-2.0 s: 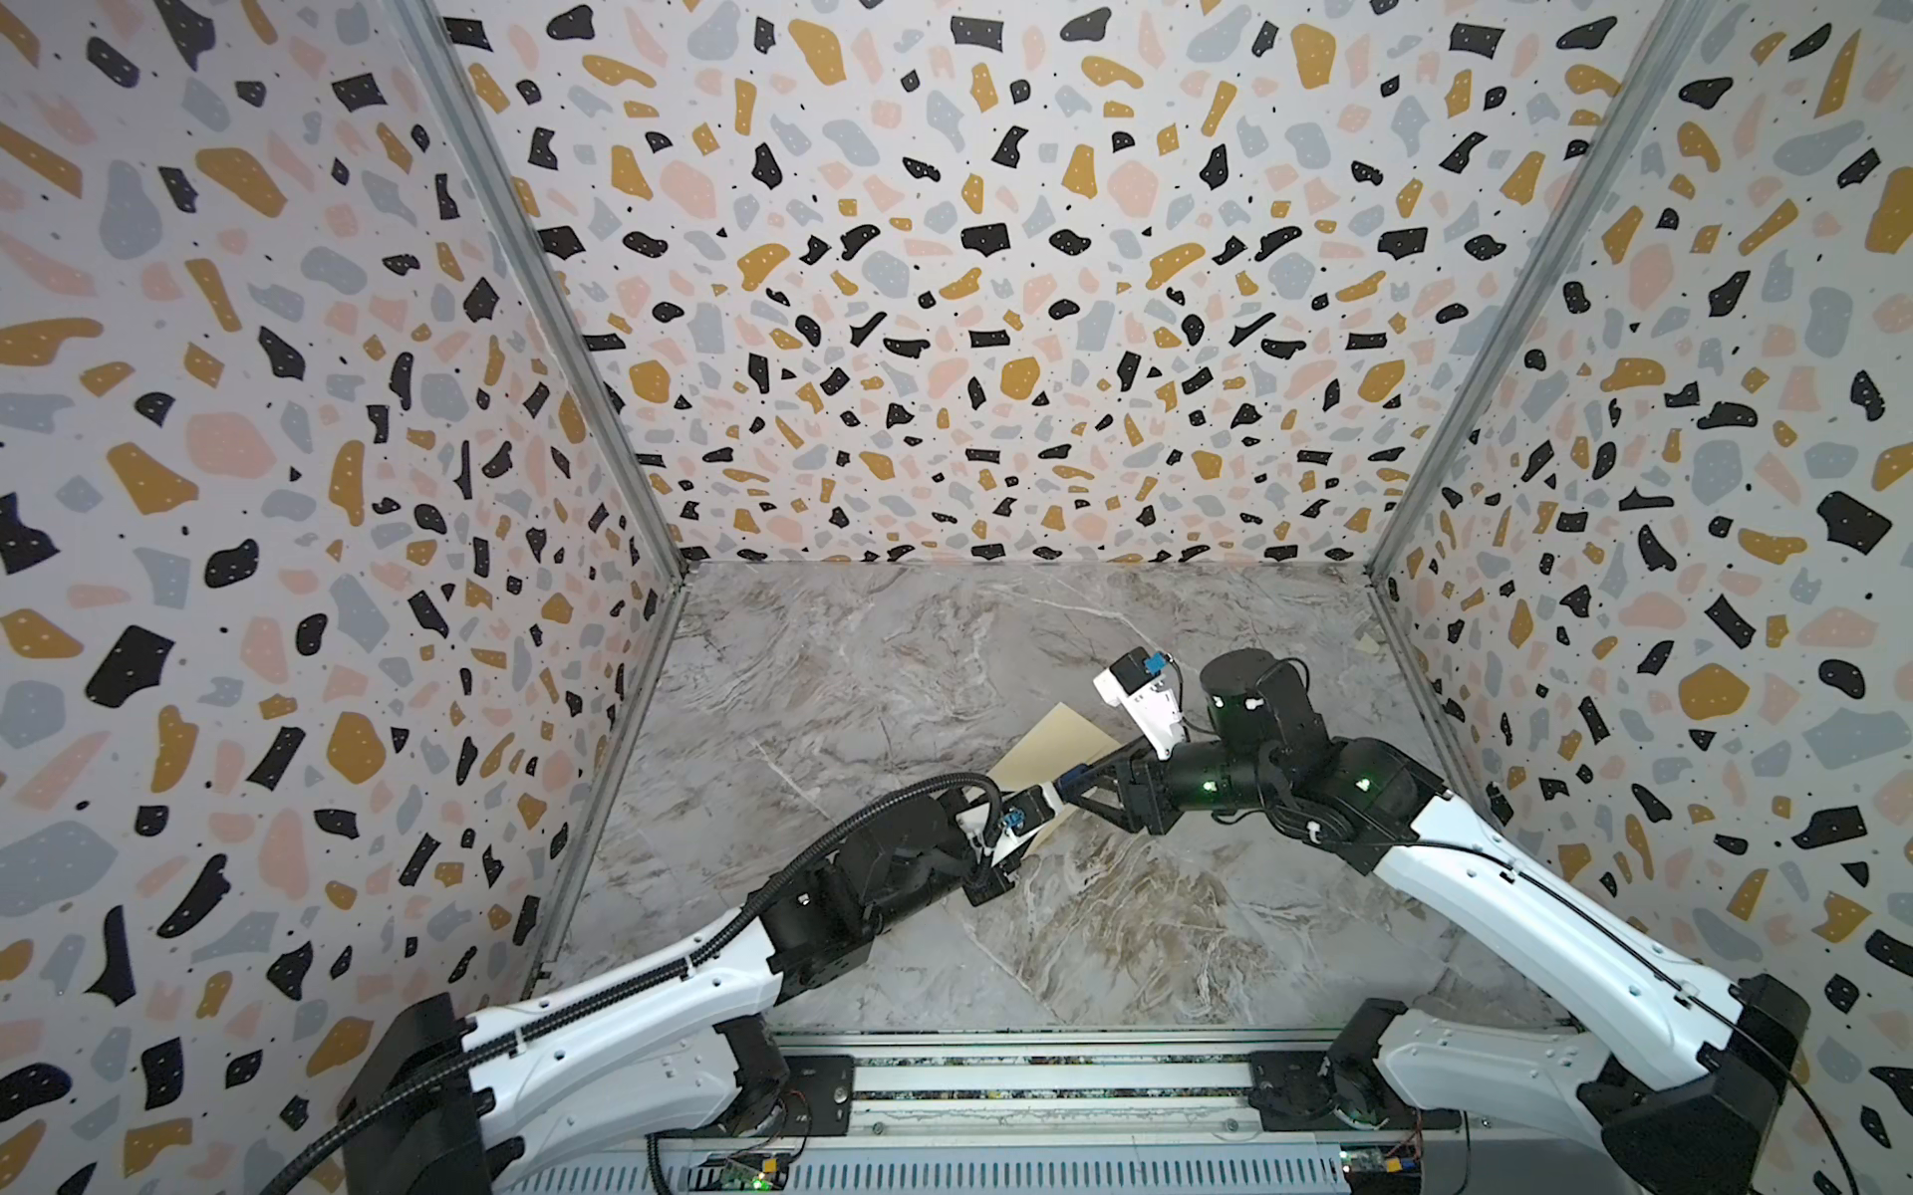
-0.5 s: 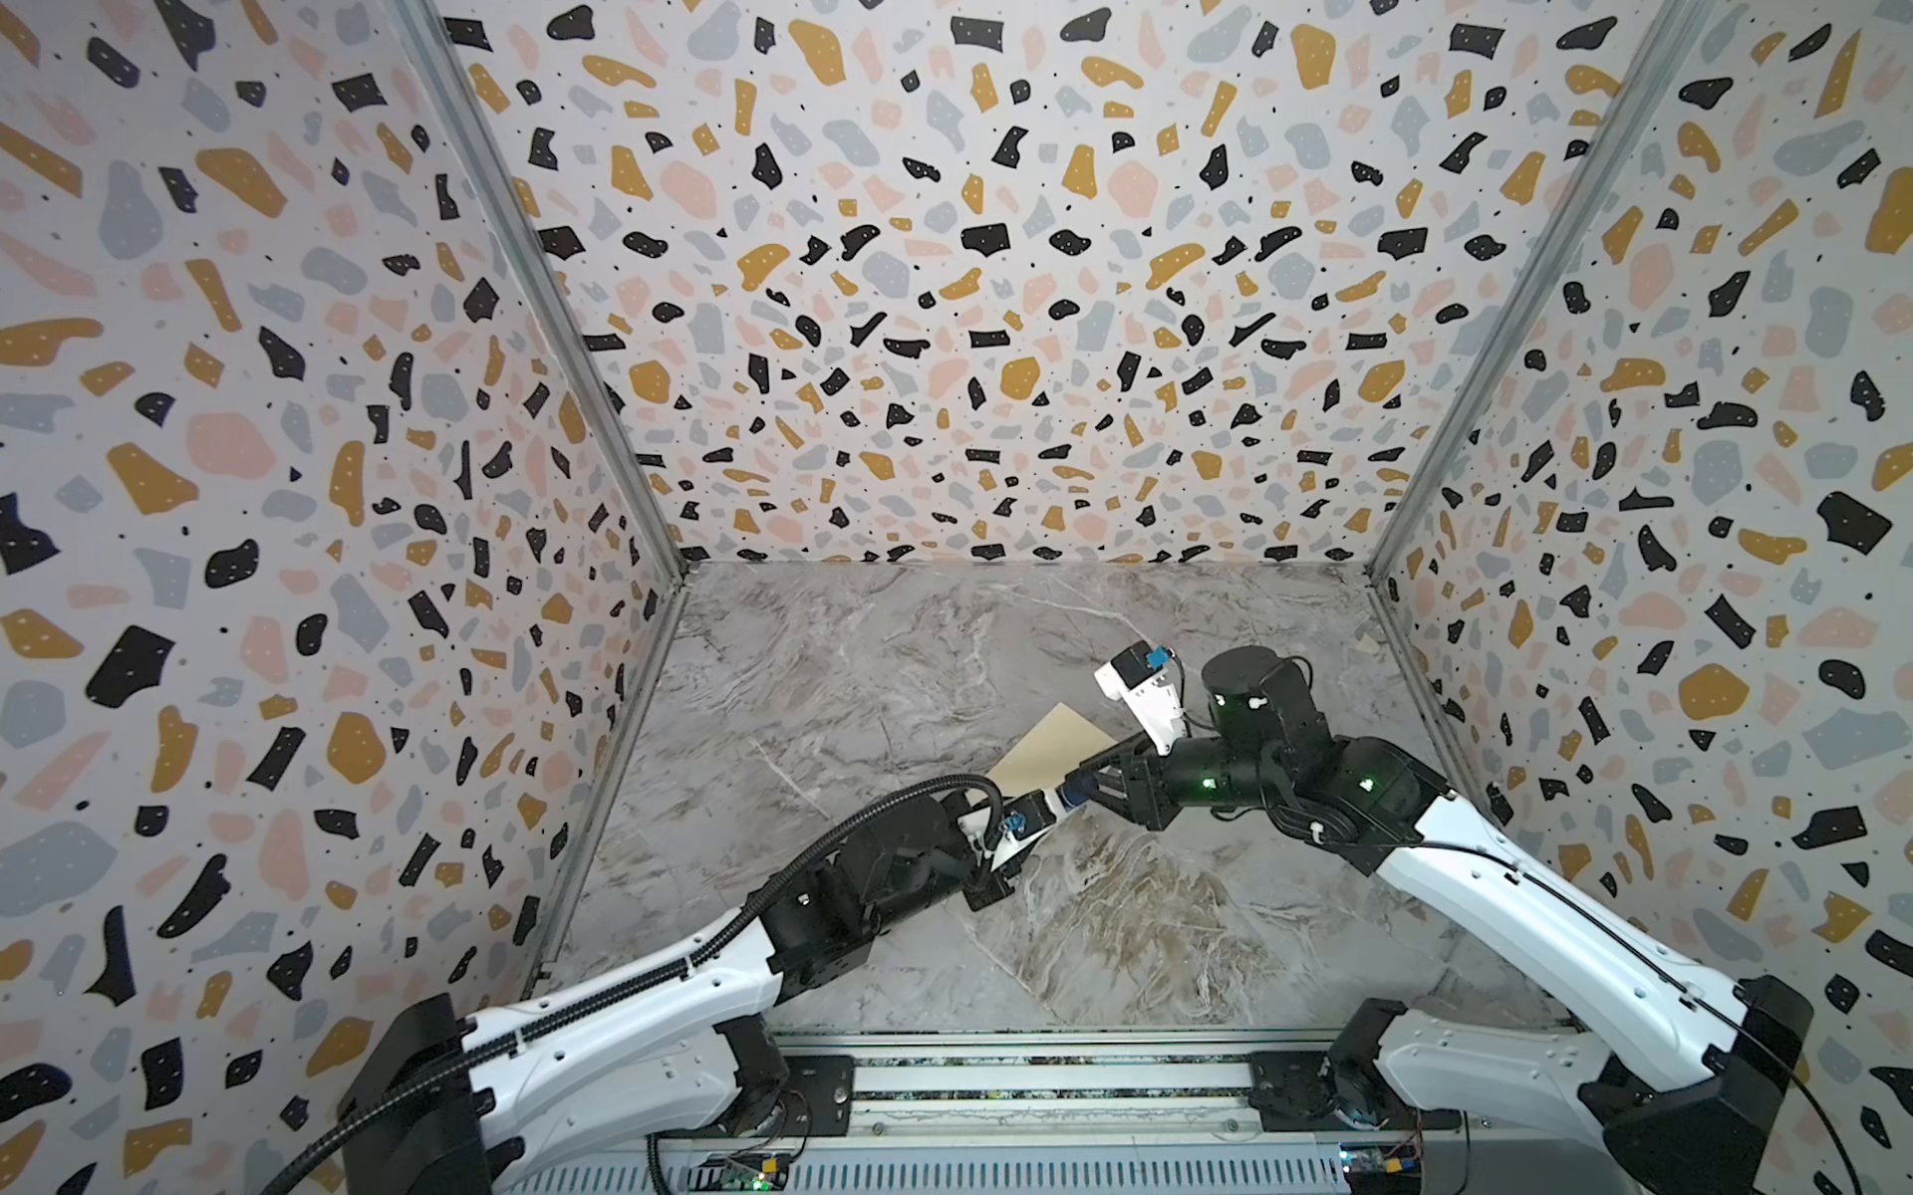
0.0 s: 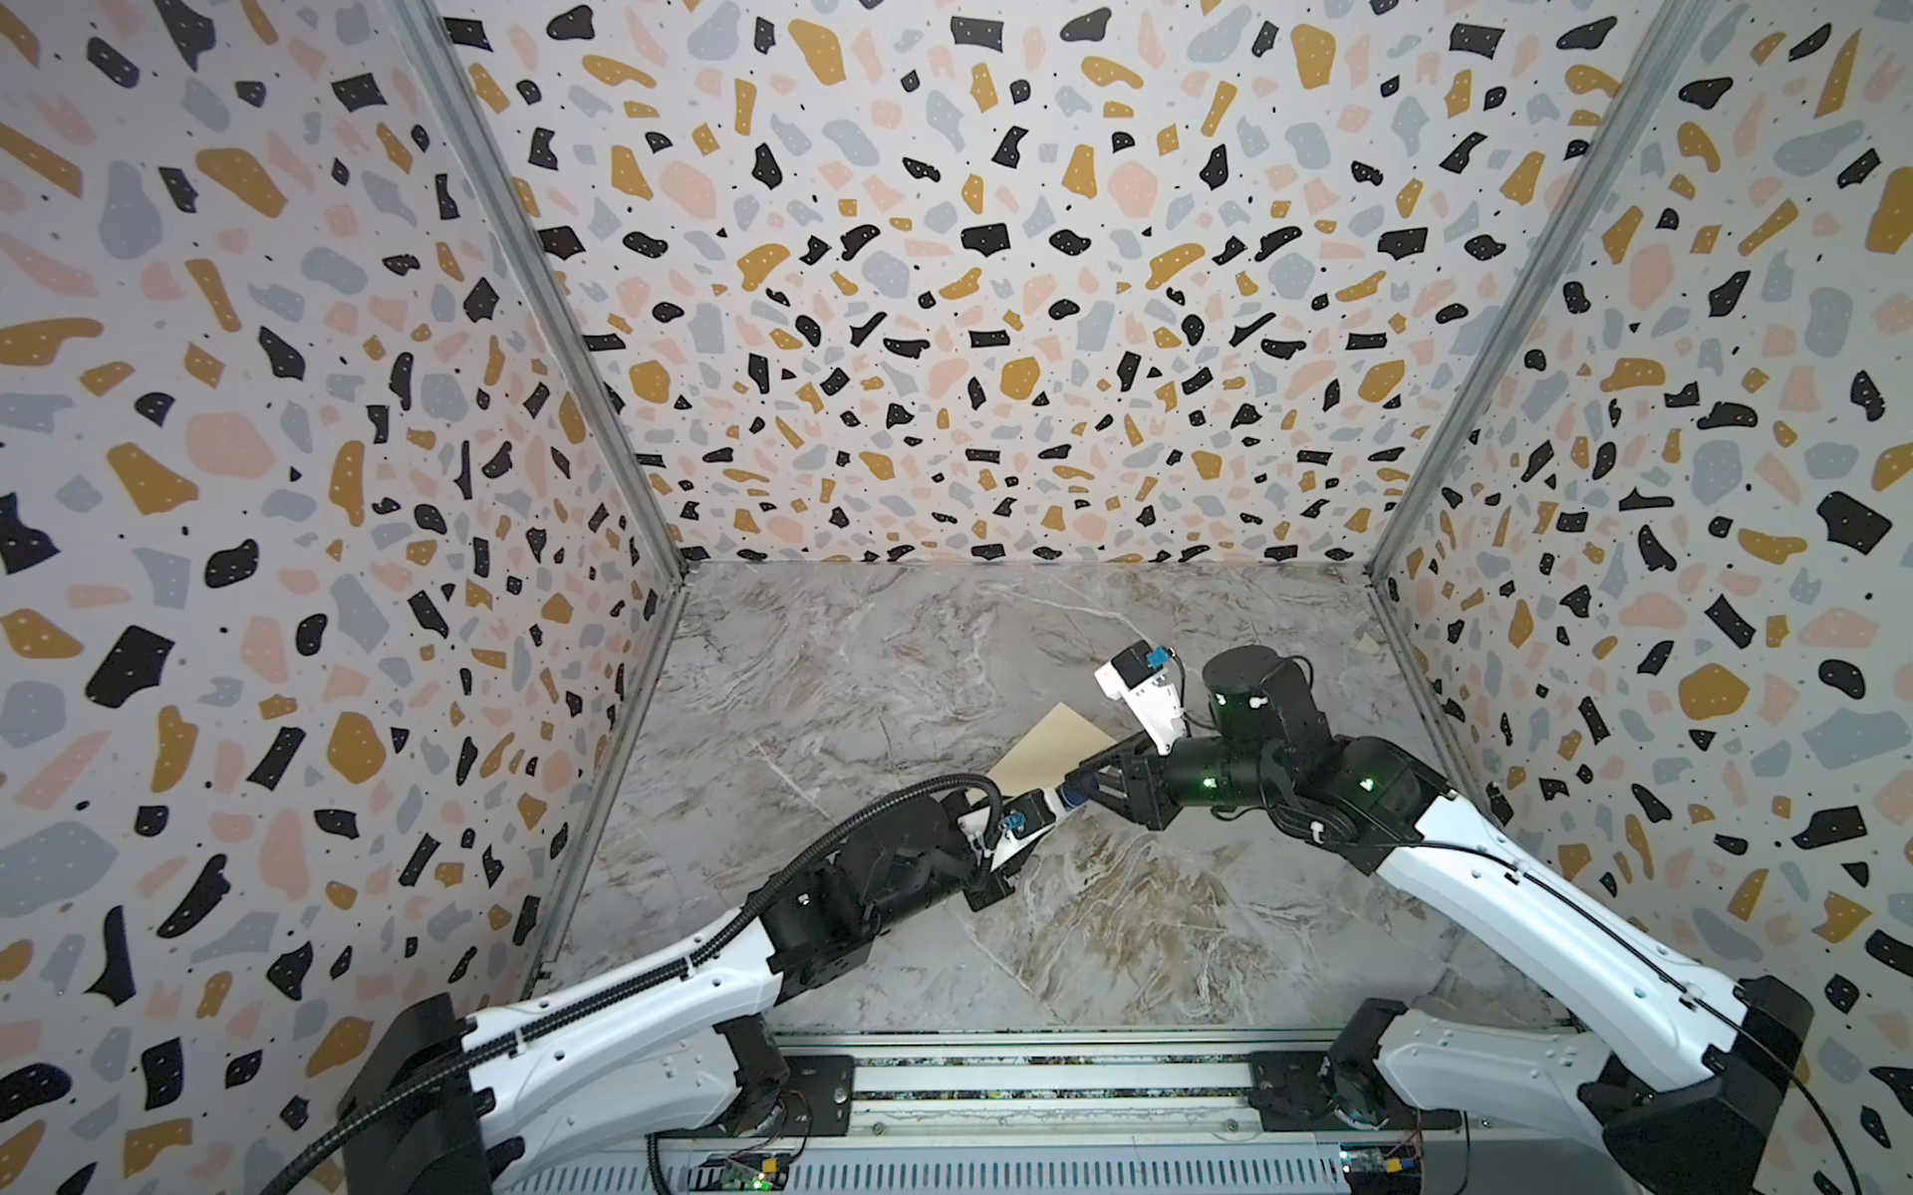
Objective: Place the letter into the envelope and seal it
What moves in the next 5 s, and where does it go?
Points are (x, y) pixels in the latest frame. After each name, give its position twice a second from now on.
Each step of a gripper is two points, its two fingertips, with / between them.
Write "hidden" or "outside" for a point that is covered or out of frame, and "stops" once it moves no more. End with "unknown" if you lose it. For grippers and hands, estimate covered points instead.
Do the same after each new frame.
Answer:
small dark blue cap: (1076, 786) (1073, 792) (1076, 789) (1078, 791) (1079, 792) hidden hidden hidden hidden (1123, 741) (1148, 714)
robot's right gripper: (1067, 782)/(1078, 774) (1060, 794)/(1070, 785) (1052, 797)/(1062, 787) (1052, 799)/(1067, 784) (1054, 804)/(1064, 793) (1059, 798)/(1070, 786) (1070, 797)/(1080, 783) (1078, 804)/(1087, 788) (1082, 793)/(1092, 779) (1093, 744)/(1106, 737) (1166, 714)/(1183, 711)

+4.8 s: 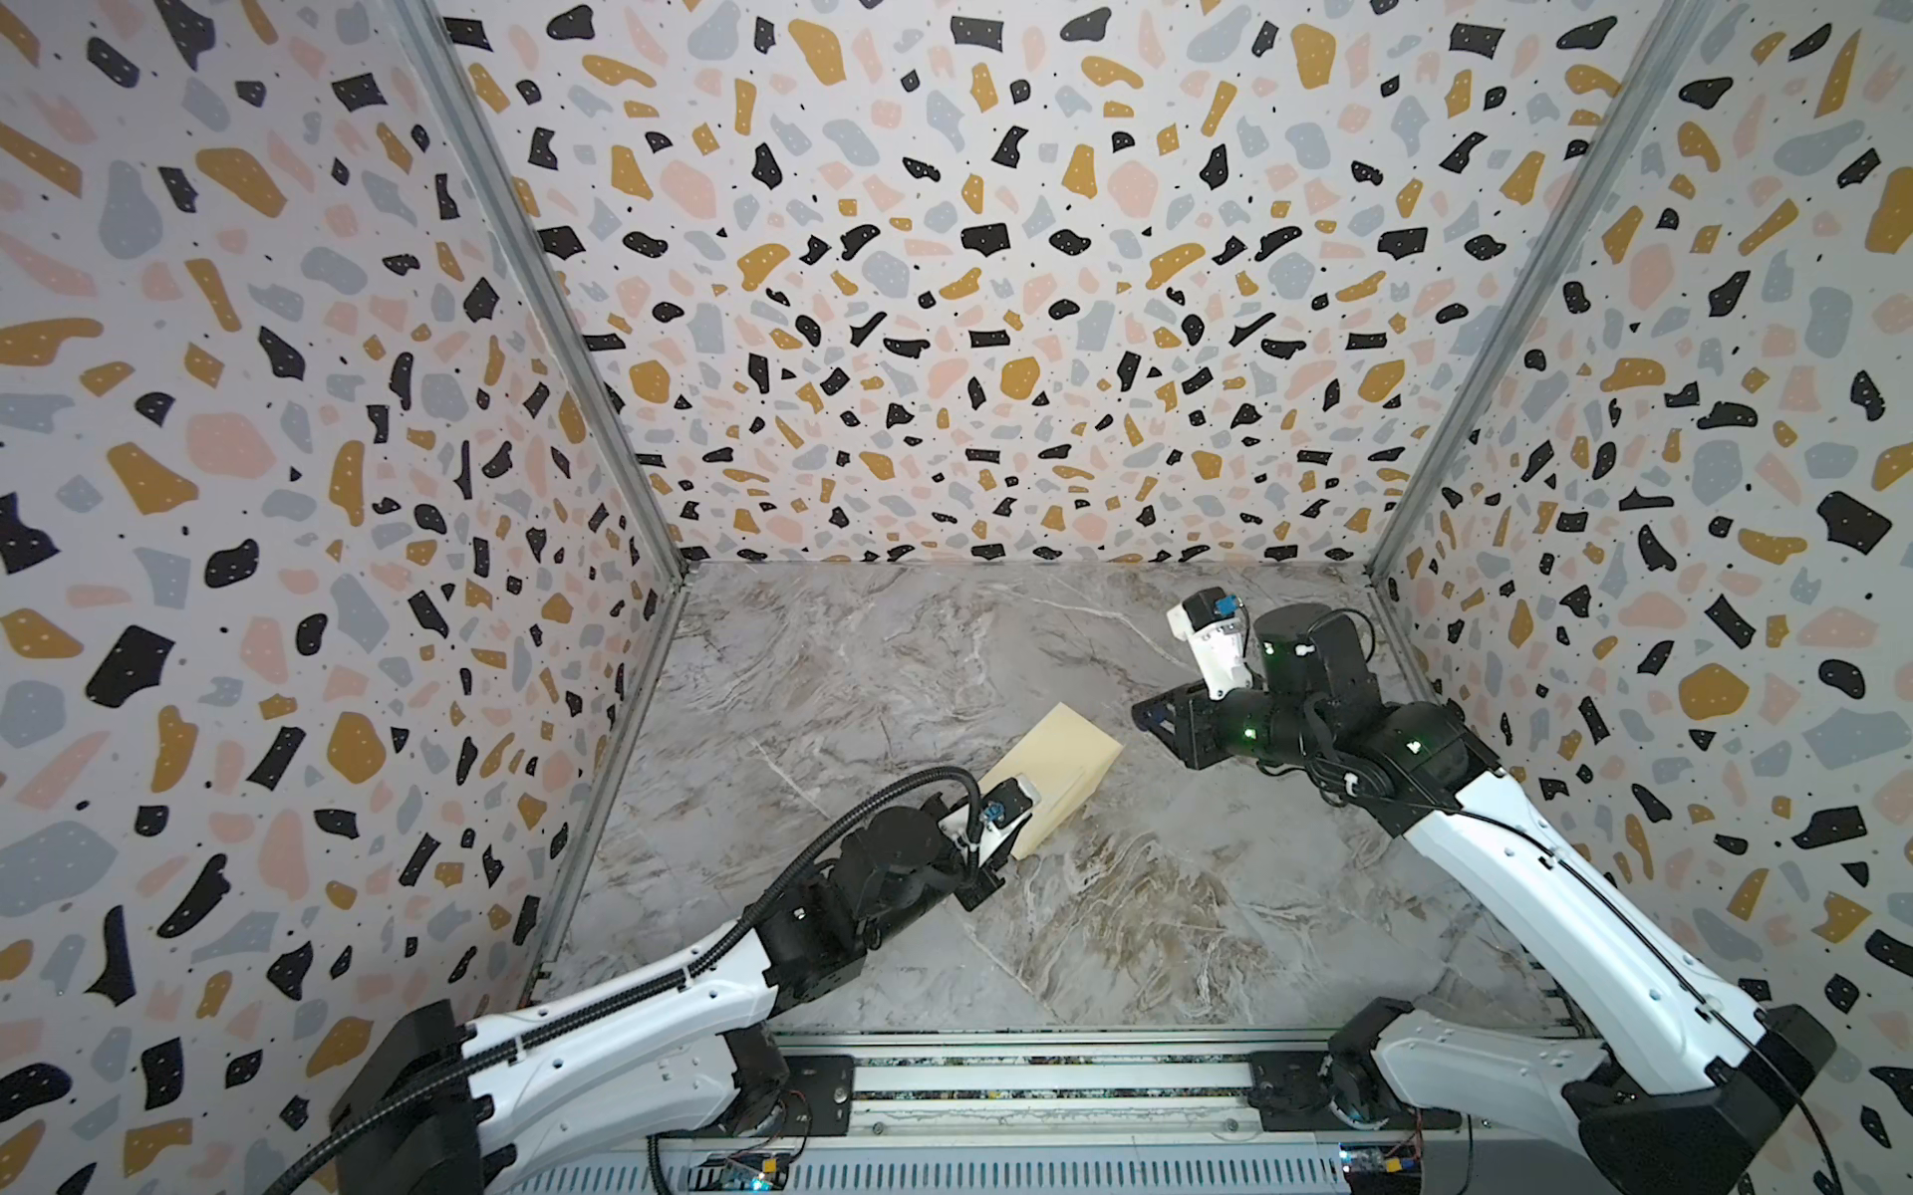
blue and white glue stick: (1004, 810) (1002, 807) (1001, 807) (1001, 807) (1001, 807) (1001, 807) (1001, 791) (1001, 776) stops
small dark blue cap: (1148, 714) hidden hidden hidden hidden hidden hidden (1216, 756) hidden hidden hidden
robot's left gripper: (1012, 798)/(1025, 815) (1012, 795)/(1025, 811) (1014, 796)/(1027, 813) (1014, 797)/(1027, 813) (1014, 796)/(1027, 813) (1014, 796)/(1027, 813) (1014, 796)/(1027, 812) (1013, 762)/(1029, 774) stops
robot's right gripper: (1134, 713)/(1150, 708) (1185, 731)/(1202, 731) (1207, 740)/(1223, 741) (1213, 754)/(1229, 755) (1210, 755)/(1225, 756) (1207, 752)/(1225, 753) (1197, 752)/(1234, 755) (1202, 668)/(1250, 667) (1106, 750)/(1133, 706) (1019, 787)/(1053, 735) (991, 770)/(1014, 744)

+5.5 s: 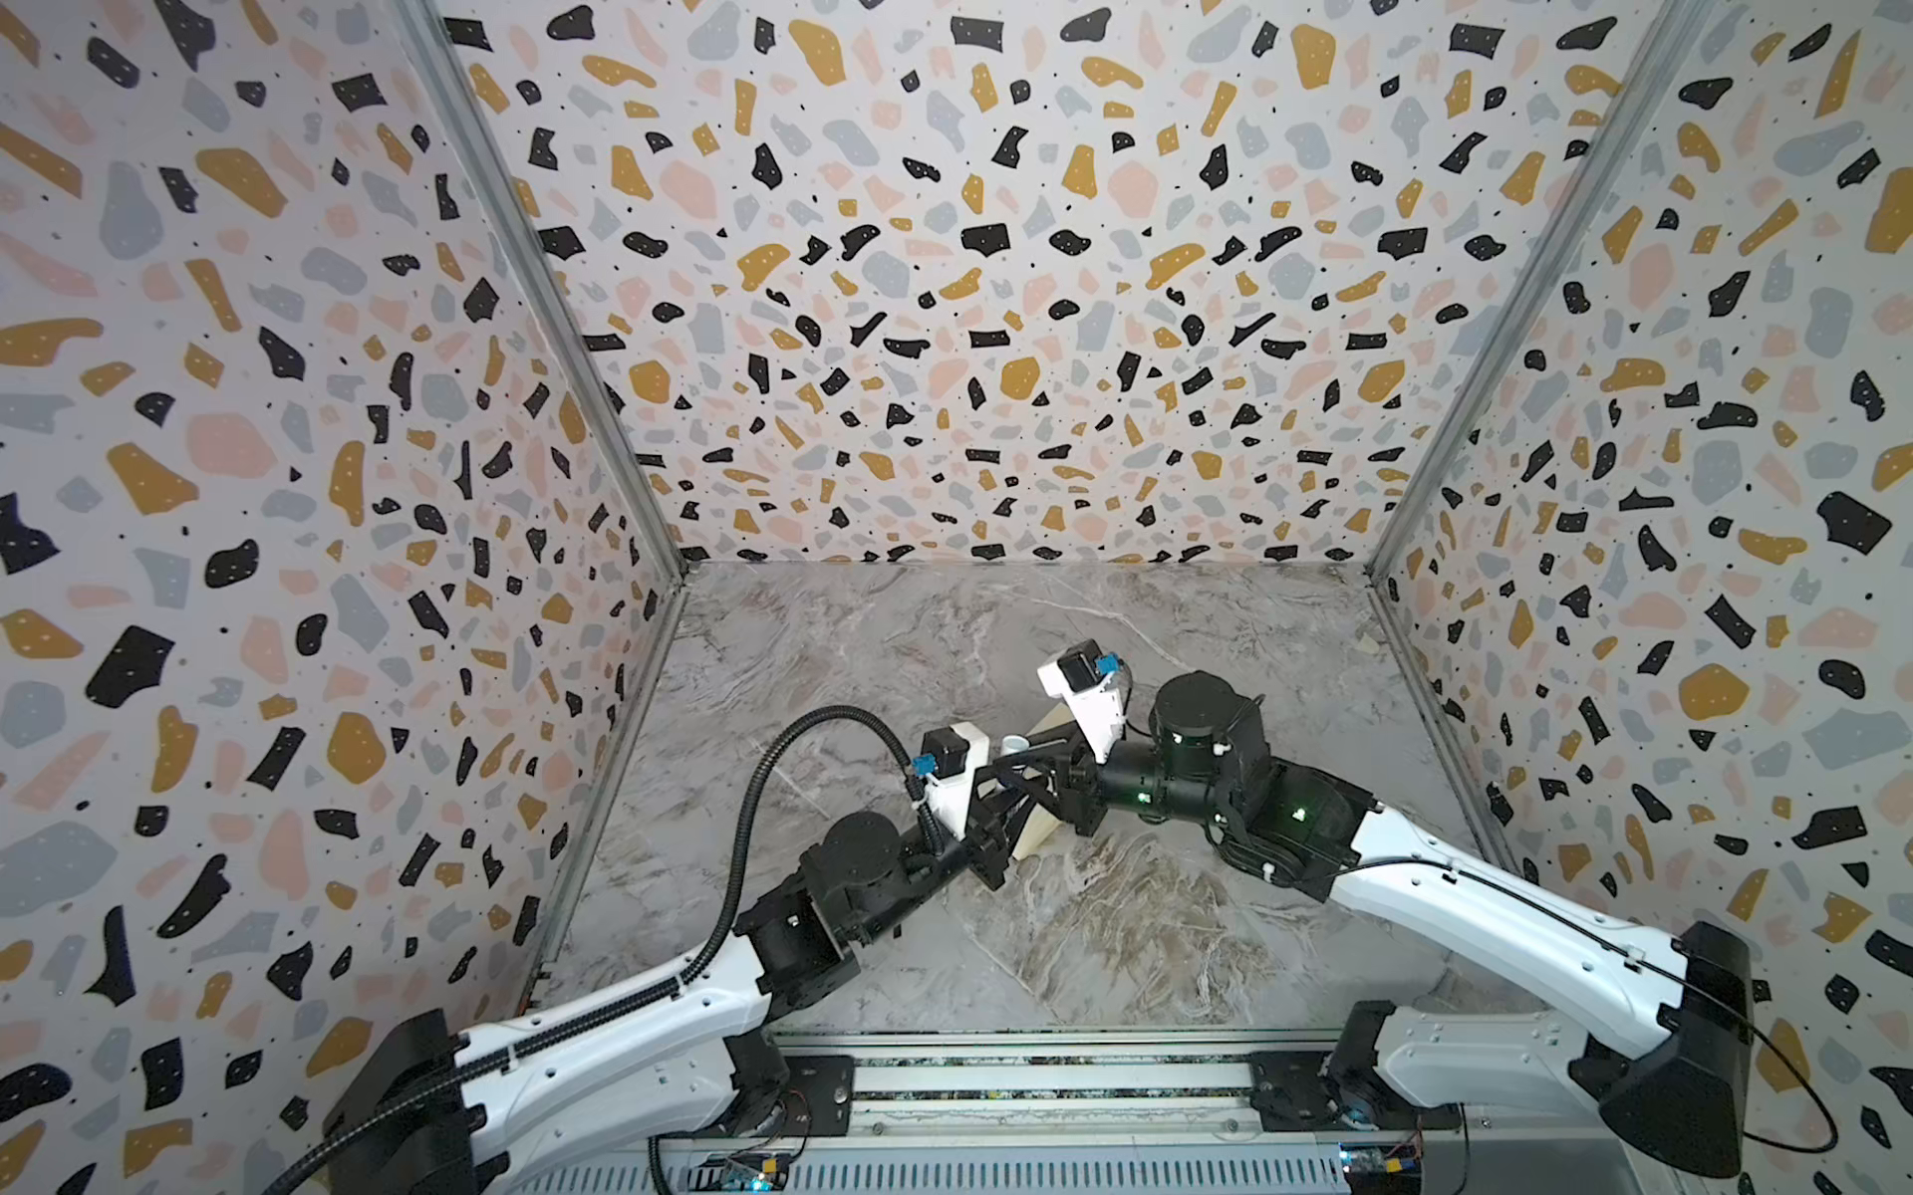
blue and white glue stick: (1010, 774) (1056, 752) (1060, 766) (1053, 777) (1046, 785) (1035, 783) (1007, 742) (995, 723) stops
robot's left gripper: (1028, 766)/(1044, 778) (1002, 758)/(1052, 803) (1020, 775)/(1063, 827) (1030, 772)/(1060, 811) (1045, 786)/(1059, 804) (1039, 777)/(1052, 790) (1002, 728)/(1014, 729) (997, 718)/(1005, 714) stops
robot's right gripper: (997, 762)/(1009, 749) (1037, 744)/(1050, 730) (1047, 759)/(1056, 742) (1034, 780)/(1042, 761) (1024, 790)/(1032, 771) (1029, 785)/(1050, 744) (1060, 807)/(1111, 733) (1028, 809)/(1082, 741) (1018, 787)/(1060, 742) (1007, 772)/(1040, 739) (1007, 762)/(1031, 738)

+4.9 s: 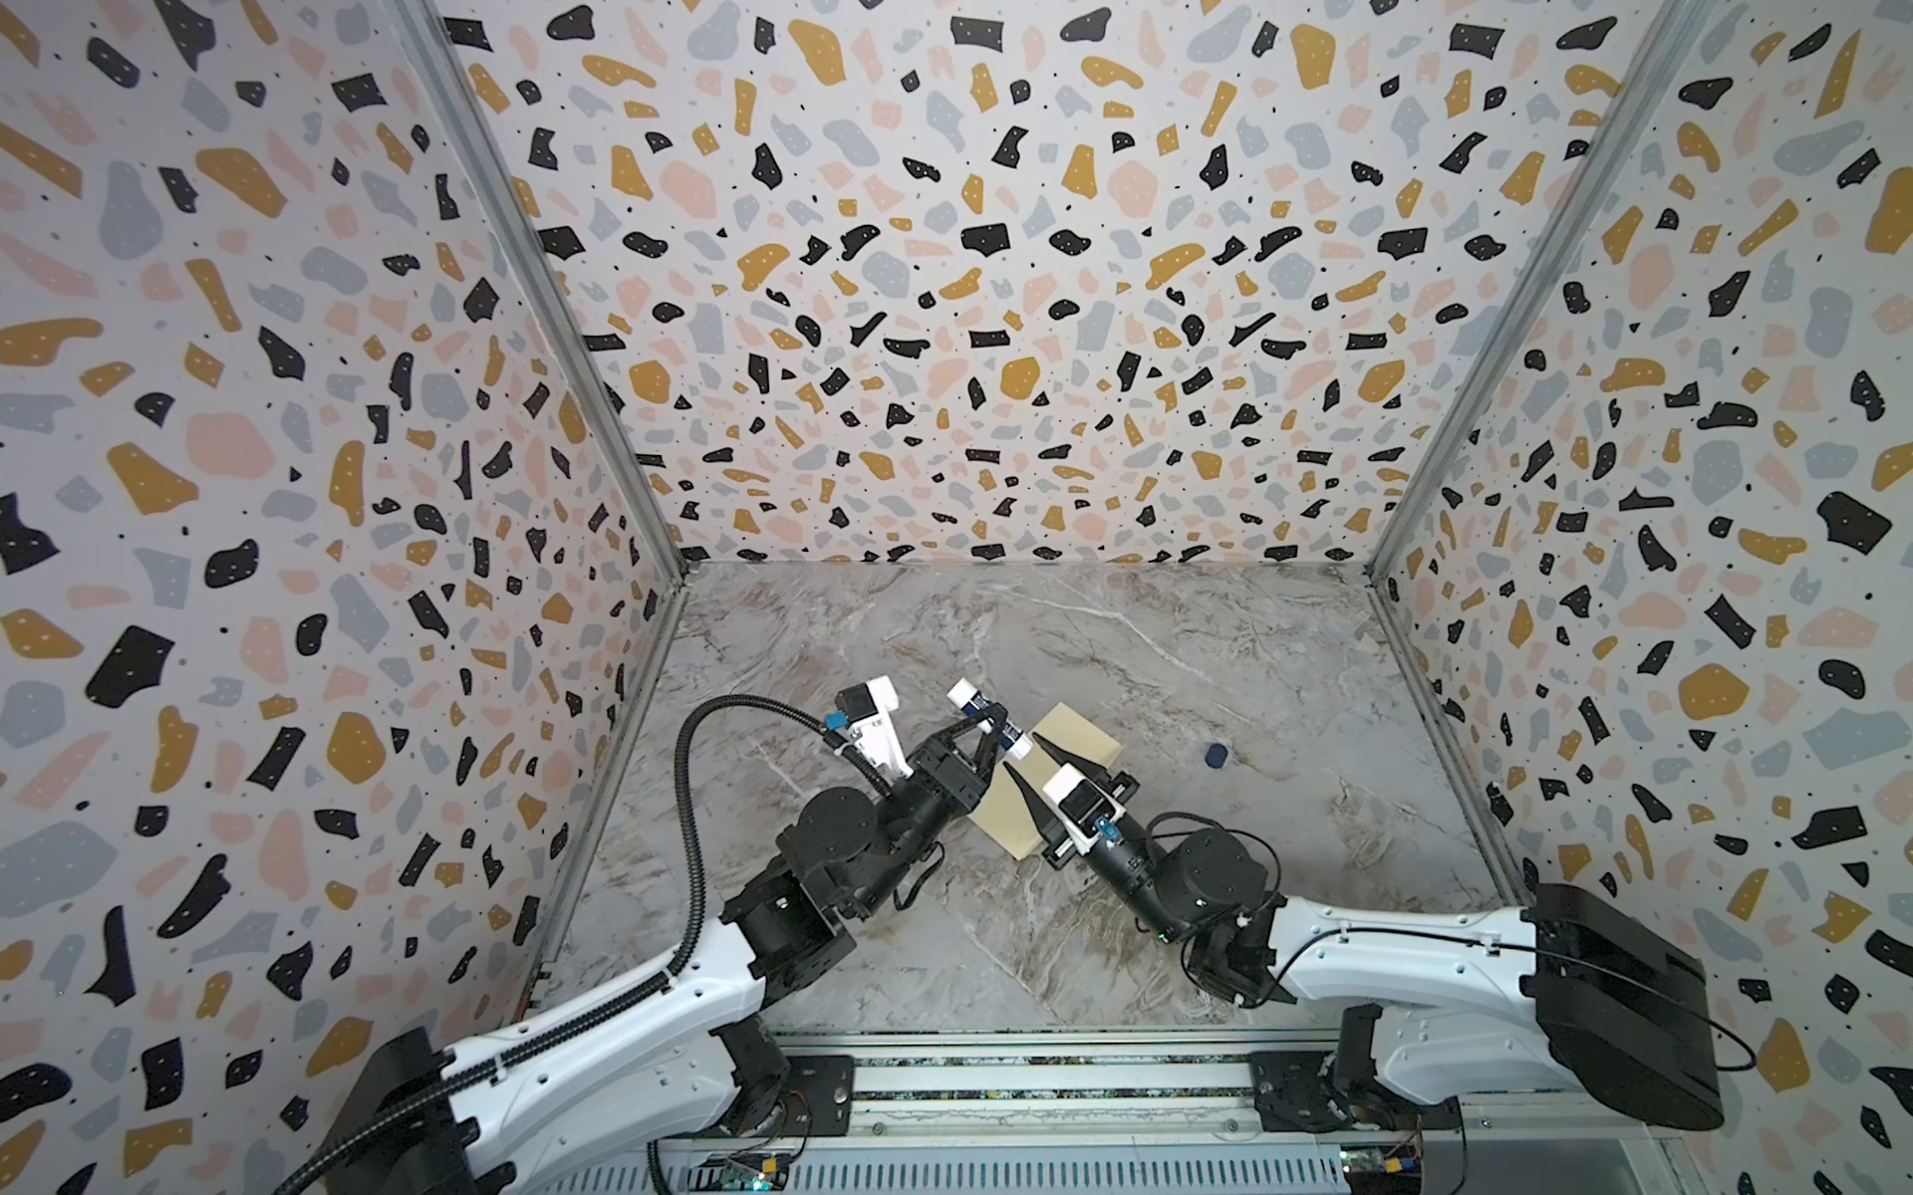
robot's right gripper: (1006, 763)/(1032, 737) (1009, 756)/(1025, 740) (1013, 748)/(1027, 732) (1022, 744)/(1027, 729) (1011, 768)/(1022, 733) (1013, 779)/(1055, 728) (1015, 765)/(1045, 735) (1016, 761)/(1037, 740) (1023, 752)/(1038, 735) (1045, 753)/(1048, 737) (1038, 771)/(1048, 732)

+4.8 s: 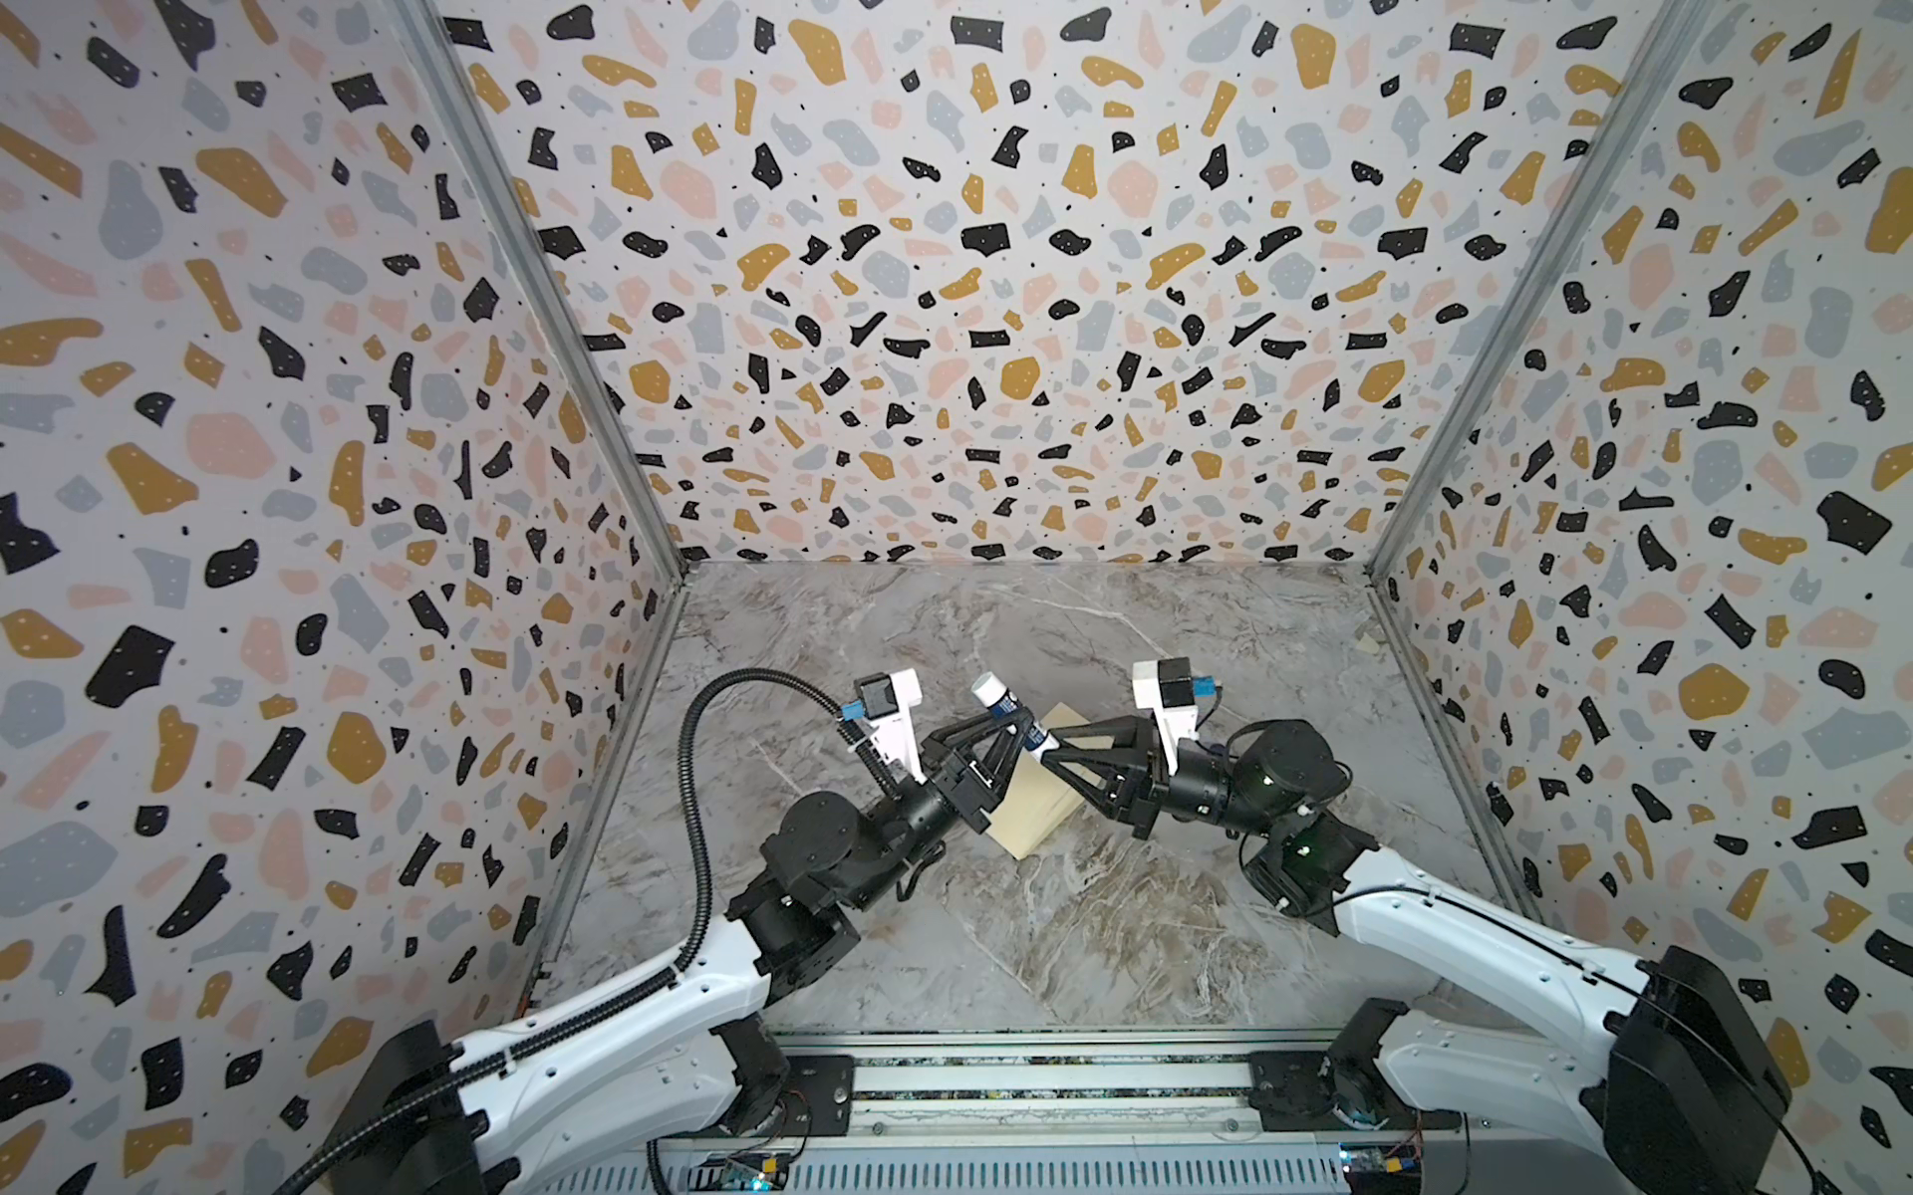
robot's right gripper: (1043, 757)/(1046, 740) (1032, 791)/(1070, 727) (1024, 768)/(1061, 730) (1027, 754)/(1054, 729) (1024, 752)/(1041, 735) (1045, 754)/(1054, 736) (1047, 753)/(1056, 732) (1037, 779)/(1086, 712) (1034, 776)/(1089, 722) (1028, 769)/(1065, 733) (1023, 757)/(1050, 731)

